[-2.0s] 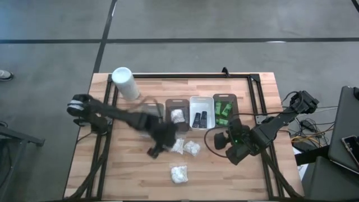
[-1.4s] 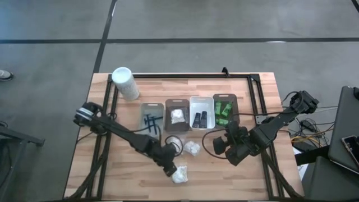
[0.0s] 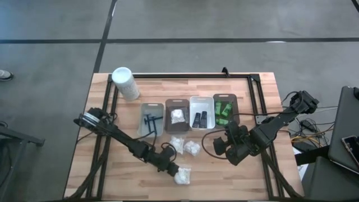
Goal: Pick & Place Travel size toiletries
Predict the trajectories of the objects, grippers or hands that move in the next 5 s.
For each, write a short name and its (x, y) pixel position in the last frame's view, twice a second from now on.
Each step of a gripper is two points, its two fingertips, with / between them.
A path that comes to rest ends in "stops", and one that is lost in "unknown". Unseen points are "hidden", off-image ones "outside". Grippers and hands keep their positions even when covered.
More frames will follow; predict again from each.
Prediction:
white plastic packet: (182, 176) (182, 165) (177, 125) (178, 118) (176, 121) (175, 121) (175, 121) (174, 122) (172, 132) stops
white plastic packet: (176, 145) (176, 145) (176, 145) (176, 145) (176, 145) (177, 145) (177, 146) (178, 148) (171, 158) (169, 160) (165, 163)
brown plastic bin: (177, 116) (177, 116) (177, 116) (177, 116) (177, 116) (177, 116) (177, 116) (177, 116) (175, 125) stops
robot's left gripper: (175, 169)/(178, 171) (181, 164)/(181, 164) (172, 117)/(172, 117) (173, 112)/(174, 113) (165, 105)/(169, 109) (170, 132)/(170, 140) (176, 142)/(177, 150) (177, 145)/(178, 152) (170, 158)/(169, 165) (168, 160)/(167, 168) (161, 162)/(161, 170)
robot's right gripper: (214, 140)/(224, 134) (215, 140)/(224, 135) (213, 136)/(221, 131) (212, 136)/(222, 131) (213, 145)/(224, 139) (211, 150)/(222, 145) (211, 148)/(221, 144) stops

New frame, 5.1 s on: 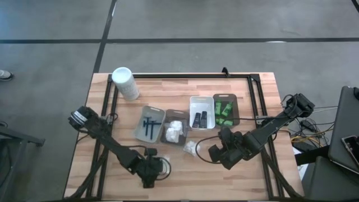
white plastic packet: (163, 166) (158, 171) (157, 172) (158, 174) (158, 176) (164, 159) (172, 138) (176, 129) (177, 130) (178, 130) (179, 125)
robot's left gripper: (159, 167)/(158, 175) (152, 163)/(153, 171) (152, 157)/(154, 163) (155, 162)/(156, 167) (154, 166)/(154, 166) (159, 161)/(159, 161) (170, 134)/(170, 134) (173, 124)/(173, 124) (175, 128)/(175, 128) (169, 146)/(168, 152) (173, 153)/(172, 156)

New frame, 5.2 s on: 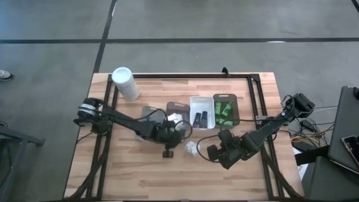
white plastic packet: (192, 148) (192, 148) (192, 148) (193, 149) (194, 148) (191, 150) (185, 156) (181, 152) (179, 136) (178, 120) (177, 116)
robot's left gripper: (176, 140)/(176, 144) (184, 148)/(183, 151) (187, 149)/(184, 158) (195, 148)/(193, 156) (196, 144)/(195, 151) (191, 139)/(191, 146) (183, 148)/(182, 155) (181, 155)/(181, 155) (180, 134)/(180, 134) (174, 107)/(174, 107) (174, 115)/(174, 115)
robot's right gripper: (209, 150)/(219, 146) (209, 151)/(220, 147) (211, 155)/(221, 151) (210, 156)/(221, 151) (211, 157)/(221, 153) (212, 159)/(222, 153) (213, 158)/(223, 151) (213, 158)/(223, 151) (212, 156)/(222, 149) (211, 147)/(221, 141) (212, 146)/(222, 141)

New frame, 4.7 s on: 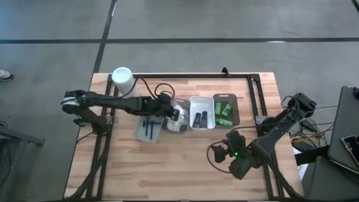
robot's left gripper: (175, 110)/(175, 110) (173, 118)/(173, 118) (172, 116)/(176, 118) (167, 112)/(172, 117) (163, 112)/(167, 119) (157, 116)/(157, 124) (139, 121)/(131, 130) (132, 108)/(127, 117) (129, 103)/(127, 112) (132, 103)/(131, 111) (138, 106)/(137, 113)
robot's right gripper: (211, 147)/(221, 141) (212, 146)/(222, 141) (212, 147)/(222, 142) (212, 149)/(222, 143) (211, 156)/(220, 147) (202, 161)/(208, 151) (201, 146)/(191, 132) (214, 132)/(206, 121) (233, 127)/(226, 115) (232, 120)/(229, 109) (231, 120)/(228, 109)

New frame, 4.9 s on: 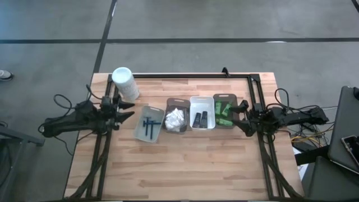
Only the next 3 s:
robot's left gripper: (137, 106)/(136, 113) (141, 110)/(141, 117) (142, 109)/(143, 115) (142, 109)/(143, 115) (142, 108)/(143, 115) (143, 114)/(142, 120) (143, 117)/(142, 125)

